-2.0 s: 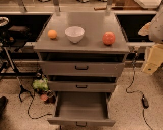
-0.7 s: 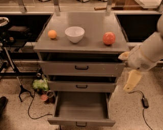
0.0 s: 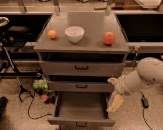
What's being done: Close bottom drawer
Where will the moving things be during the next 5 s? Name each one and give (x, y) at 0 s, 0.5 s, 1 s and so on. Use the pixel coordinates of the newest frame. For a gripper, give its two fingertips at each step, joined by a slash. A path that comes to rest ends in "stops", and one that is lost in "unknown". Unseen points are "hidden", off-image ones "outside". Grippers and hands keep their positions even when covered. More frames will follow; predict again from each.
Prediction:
robot gripper with yellow fingers: (108, 80)/(108, 111) (103, 88)/(100, 116) (102, 87)/(100, 116) (102, 90)/(101, 117) (104, 98)/(103, 121) (105, 105)/(105, 124) (107, 115)/(107, 126) (110, 123)/(110, 127) (111, 126)/(112, 129) (111, 126)/(111, 129) (107, 123)/(107, 129)

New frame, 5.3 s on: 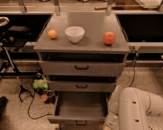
grey drawer with black handle: (81, 108) (81, 107) (81, 105) (81, 103) (81, 102) (81, 102) (81, 102) (81, 102) (81, 102) (81, 101) (81, 100)
robot gripper with yellow fingers: (105, 121)/(104, 129) (104, 120)/(103, 129) (102, 117)/(103, 129) (101, 114)/(102, 129) (100, 112)/(100, 129) (100, 114)/(100, 126) (99, 117)/(99, 123) (97, 114)/(97, 120) (96, 112)/(96, 117) (95, 110)/(95, 116) (94, 107)/(93, 116)

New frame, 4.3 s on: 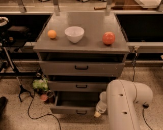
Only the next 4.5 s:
grey drawer with black handle: (81, 102) (81, 100) (82, 98) (82, 96) stops
robot gripper with yellow fingers: (95, 111)/(96, 117) (95, 108)/(94, 116) (94, 105)/(93, 116) (94, 102)/(92, 116) (94, 100)/(92, 115) (94, 100)/(92, 115) (94, 100)/(91, 114) (94, 100)/(91, 113) (97, 101)/(93, 114) (99, 102)/(95, 115)

